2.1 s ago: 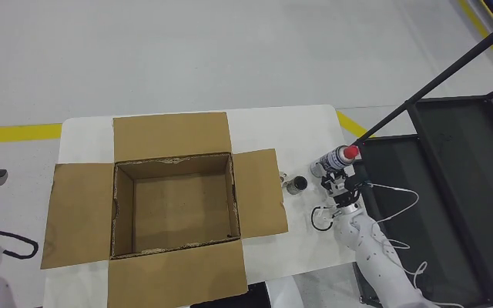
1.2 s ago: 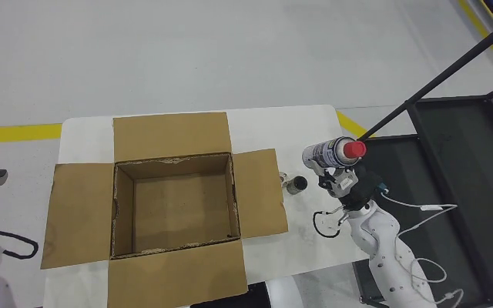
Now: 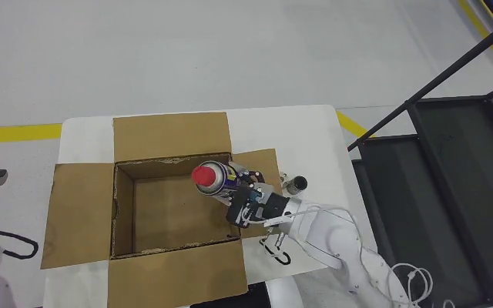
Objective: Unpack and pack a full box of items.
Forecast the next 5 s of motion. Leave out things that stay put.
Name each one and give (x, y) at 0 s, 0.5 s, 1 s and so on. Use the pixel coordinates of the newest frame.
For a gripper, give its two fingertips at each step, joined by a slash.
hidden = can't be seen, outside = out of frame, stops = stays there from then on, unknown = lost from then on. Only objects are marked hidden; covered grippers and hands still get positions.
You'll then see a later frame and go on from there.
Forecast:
blue WD-40 spray can: (218, 180) (189, 188) (176, 191) (179, 201) (183, 210) (183, 217) (183, 221) (185, 229) stops
robot's right gripper: (213, 196)/(225, 169) (192, 205)/(201, 178) (184, 204)/(190, 180) (189, 214)/(192, 190) (196, 222)/(196, 199) (193, 231)/(194, 195) (183, 230)/(190, 194) (188, 195)/(188, 194) (194, 211)/(194, 210) (178, 208)/(178, 207) (222, 162)/(224, 158)

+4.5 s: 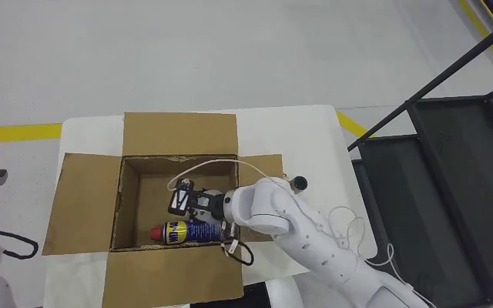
robot's right gripper: (178, 208)/(178, 207) (222, 162)/(224, 158) (290, 153)/(301, 141) (301, 169)/(327, 146) (298, 180)/(325, 157) (295, 189)/(320, 166) (291, 201)/(314, 176) (288, 197)/(312, 175) (285, 195)/(310, 172) (285, 190)/(303, 173) (287, 185)/(297, 175)

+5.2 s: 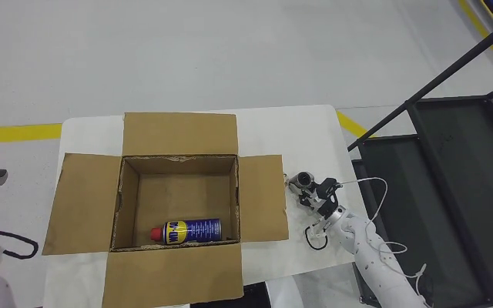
hollow metal cylinder: (300, 182) (301, 183) (301, 184) (301, 184) (304, 182) (305, 178) (305, 172) (304, 167) (276, 178) (248, 189) (223, 198)
robot's right gripper: (288, 185)/(297, 176) (289, 186)/(299, 176) (285, 194)/(304, 175) (284, 192)/(303, 173) (289, 184)/(298, 175) (302, 177)/(312, 169) (320, 163)/(331, 153) (287, 173)/(298, 157) (240, 200)/(249, 180) (212, 209)/(220, 190) (211, 210)/(219, 190)

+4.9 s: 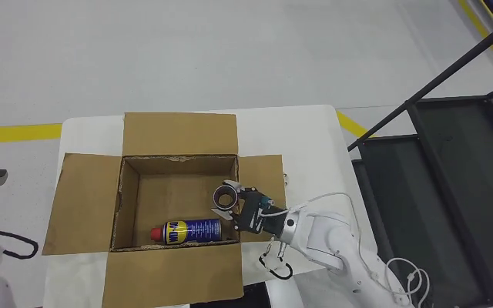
hollow metal cylinder: (226, 198) (213, 198) (165, 198) (134, 199) (134, 203) (135, 204) (129, 201) (132, 200) (137, 199) (142, 197) (147, 194)
robot's right gripper: (211, 210)/(219, 190) (209, 211)/(217, 191) (153, 218)/(155, 193) (121, 214)/(123, 192) (125, 220)/(127, 200) (129, 221)/(131, 202) (122, 218)/(125, 200) (125, 216)/(129, 198) (130, 209)/(135, 192) (136, 209)/(142, 193) (139, 211)/(146, 189)

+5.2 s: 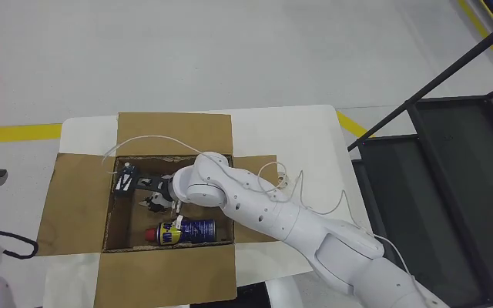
hollow metal cylinder: (149, 192) (152, 192) (159, 202) (161, 205) (161, 205) hidden (161, 205) stops
robot's right gripper: (140, 209)/(147, 188) (142, 205)/(147, 192) (155, 212)/(158, 202) (154, 220)/(158, 208) (136, 227)/(140, 204) (144, 245)/(150, 193) (178, 245)/(188, 179) (213, 235)/(229, 174) (251, 225)/(271, 176) (274, 218)/(299, 181) (285, 222)/(312, 189)

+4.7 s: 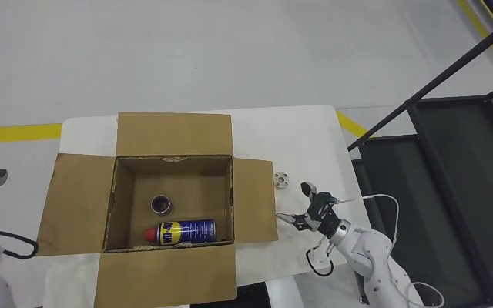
robot's right gripper: (275, 218)/(301, 183) (275, 223)/(301, 188) (258, 213)/(283, 179) (261, 211)/(288, 180) (262, 202)/(291, 174) (261, 195)/(290, 172) (263, 191)/(288, 172) (269, 183)/(280, 175) (273, 185)/(285, 176) (270, 189)/(281, 181) (268, 192)/(285, 179)

